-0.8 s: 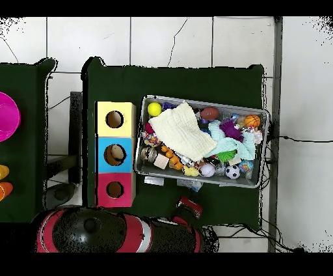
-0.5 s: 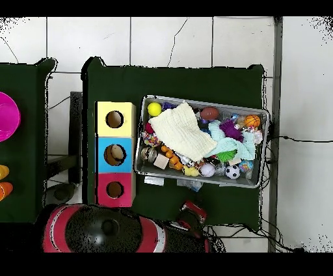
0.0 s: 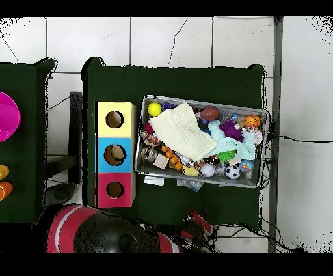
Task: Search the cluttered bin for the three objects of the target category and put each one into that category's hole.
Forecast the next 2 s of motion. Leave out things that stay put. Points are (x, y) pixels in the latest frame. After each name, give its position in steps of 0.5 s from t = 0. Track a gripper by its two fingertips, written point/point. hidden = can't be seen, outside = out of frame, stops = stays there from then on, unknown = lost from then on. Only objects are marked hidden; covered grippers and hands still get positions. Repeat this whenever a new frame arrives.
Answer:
robot gripper: (198, 211)/(207, 209) (196, 216)/(204, 214) (193, 225)/(202, 223) (191, 237)/(201, 235) (191, 243)/(201, 241)

